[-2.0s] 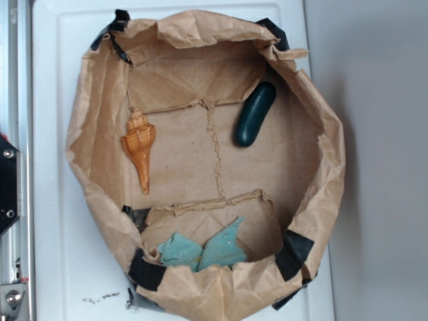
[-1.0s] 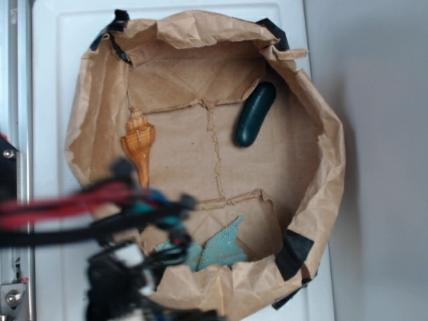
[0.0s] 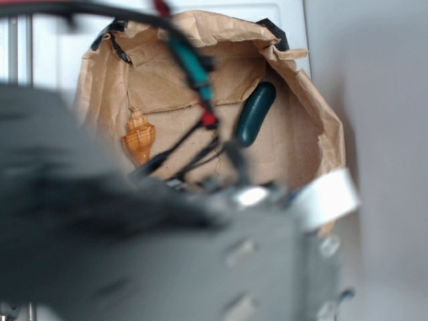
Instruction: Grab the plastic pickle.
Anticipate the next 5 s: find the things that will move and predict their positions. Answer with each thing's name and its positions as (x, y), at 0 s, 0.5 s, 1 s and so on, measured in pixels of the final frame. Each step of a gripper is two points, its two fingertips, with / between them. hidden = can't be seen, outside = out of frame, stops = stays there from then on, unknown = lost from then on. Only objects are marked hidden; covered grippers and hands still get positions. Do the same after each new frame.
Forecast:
robot's right gripper: (182, 224)/(241, 296) (229, 179)/(273, 238) (207, 131)/(241, 193) (210, 140)/(242, 193) (222, 156)/(259, 203) (248, 175)/(289, 215) (261, 191)/(285, 217) (270, 205)/(282, 218) (242, 184)/(273, 222) (242, 144)/(286, 195) (262, 140)/(311, 179)

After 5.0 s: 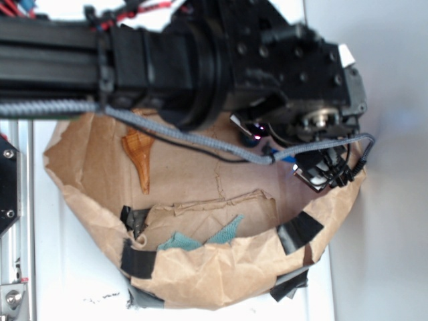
robot's right gripper: (262, 140)/(311, 179) (246, 149)/(290, 193) (202, 145)/(249, 195) (226, 139)/(275, 174) (235, 140)/(282, 174) (225, 151)/(267, 186) (216, 159)/(250, 189) (218, 138)/(265, 182) (234, 128)/(282, 170) (236, 113)/(282, 154) (236, 123)/(280, 161)

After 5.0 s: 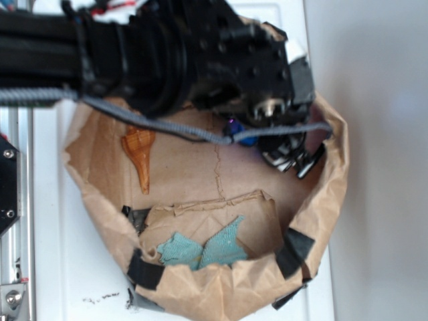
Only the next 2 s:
robot's right gripper: (236, 123)/(280, 161) (226, 135)/(264, 171) (229, 143)/(253, 166) (220, 148)/(244, 171) (180, 131)/(202, 163)

